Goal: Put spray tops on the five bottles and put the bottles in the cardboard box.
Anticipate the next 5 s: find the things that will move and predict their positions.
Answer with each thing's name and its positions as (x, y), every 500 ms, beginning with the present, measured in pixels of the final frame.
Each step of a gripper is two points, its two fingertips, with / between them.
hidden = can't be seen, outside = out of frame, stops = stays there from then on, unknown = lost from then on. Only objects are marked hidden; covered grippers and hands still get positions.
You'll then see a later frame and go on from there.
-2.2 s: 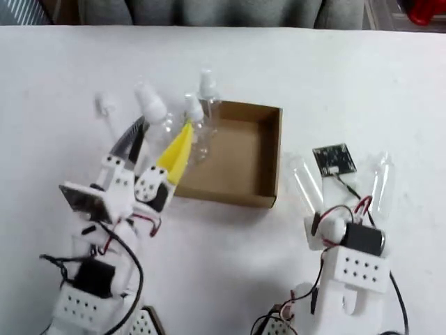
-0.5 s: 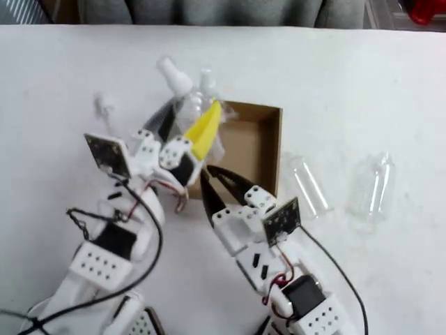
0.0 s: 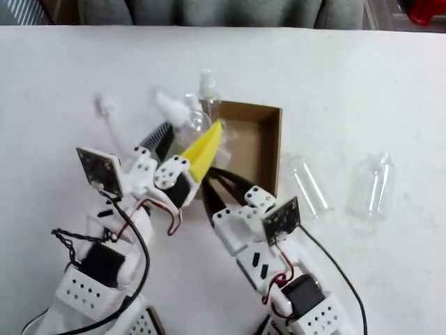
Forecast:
clear bottle with white spray top: (194, 128) (186, 128) (188, 130) (190, 132) (191, 134) (192, 135) (192, 137) (192, 137) (191, 139) (189, 143) (188, 146)
left gripper: (169, 122)/(220, 120) (161, 123)/(211, 119) (165, 125)/(212, 123) (168, 126)/(214, 127) (172, 128)/(215, 130) (175, 128)/(215, 132) (178, 129)/(215, 133) (177, 131)/(214, 134) (176, 133)/(212, 135) (175, 137)/(210, 139) (176, 140)/(210, 142)
right gripper: (204, 170)/(209, 167) (233, 175)/(238, 174) (258, 185)/(264, 184) (284, 195)/(290, 194) (304, 203)/(310, 202) stops

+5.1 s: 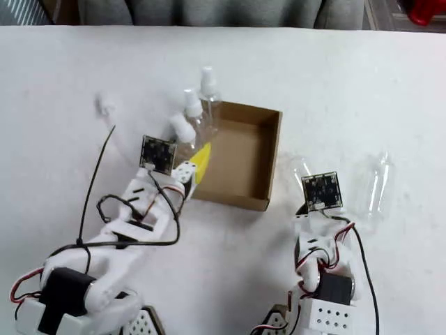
left gripper: (176, 140)/(210, 142) (174, 142)/(211, 149) (174, 142)/(226, 162) (172, 143)/(227, 166) (158, 150)/(215, 171) (128, 158)/(190, 169) (113, 171)/(176, 174) (107, 188)/(169, 187) (107, 189)/(169, 187) (107, 190)/(117, 189) (109, 196)/(118, 197)

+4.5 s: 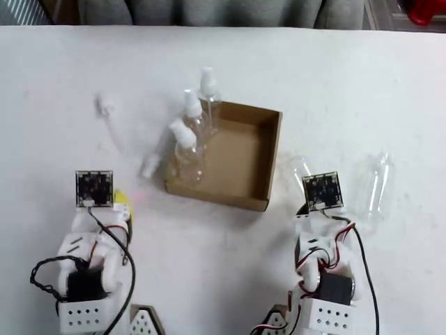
left gripper: (107, 190)/(117, 189) (109, 196)/(118, 197) (109, 196)/(118, 197) (109, 196)/(118, 197) (112, 199)/(120, 200) (114, 203)/(122, 204) (109, 205)/(116, 206) stops
right gripper: (305, 203)/(311, 202) (305, 203)/(311, 202) (305, 203)/(311, 202) (305, 207)/(311, 205) (307, 208)/(313, 206) (313, 211)/(319, 210) (311, 217)/(318, 215) (309, 209)/(321, 204) (307, 201)/(324, 193) (303, 195)/(324, 184) (297, 190)/(323, 177)

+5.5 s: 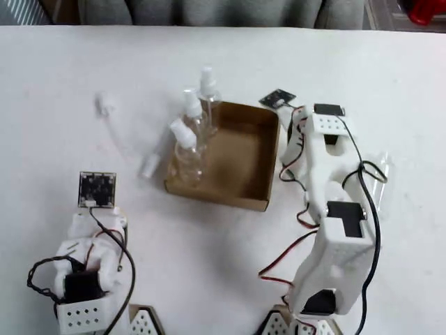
clear uncapped bottle: (306, 187) (321, 182) (348, 186) hidden hidden hidden hidden hidden (337, 190) stops
left gripper: (108, 206)/(115, 207) (108, 206)/(115, 207) (108, 206)/(115, 207) (108, 206)/(115, 207) (108, 206)/(115, 207) (108, 206)/(115, 207) (108, 206)/(115, 207) (108, 206)/(115, 207) (106, 204)/(113, 204) (95, 194)/(102, 194) (88, 189)/(97, 190)
right gripper: (291, 185)/(323, 170) (305, 175)/(336, 166) (331, 176)/(364, 174) (334, 188)/(368, 188) (321, 200)/(353, 199) (317, 205)/(349, 202) (317, 204)/(350, 201) stops

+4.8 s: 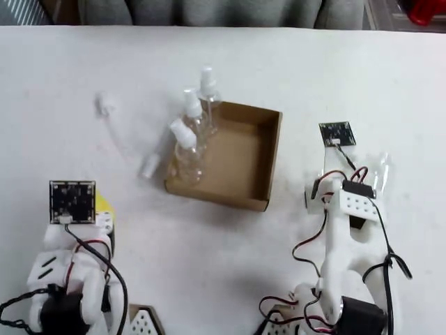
left gripper: (87, 189)/(95, 190) (90, 190)/(98, 191) (92, 171)/(102, 170) (91, 140)/(100, 140) (93, 109)/(103, 107) (96, 87)/(109, 85) (89, 85)/(111, 79) (93, 94)/(118, 85) (95, 99)/(116, 89) (97, 110)/(117, 102) (107, 127)/(131, 122)

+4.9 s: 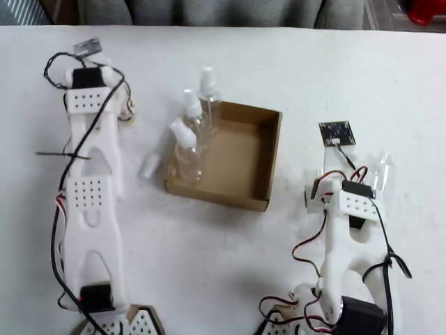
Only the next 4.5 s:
clear uncapped bottle: (337, 190) (337, 190) (337, 190) (337, 190) (339, 191) (344, 192) (350, 192) (354, 188) (345, 164) (337, 141)
left gripper: (107, 125)/(130, 119) (108, 133)/(135, 132) (109, 151)/(135, 150) (113, 167)/(137, 167) (113, 180)/(136, 178) (111, 184)/(134, 181) stops
right gripper: (318, 200)/(351, 198) (318, 200)/(351, 198) (318, 200)/(351, 198) (318, 200)/(351, 198) (319, 201)/(352, 198) (325, 197)/(359, 196) (333, 190)/(369, 191) (337, 180)/(375, 182) (326, 158)/(368, 158) (316, 136)/(360, 134)

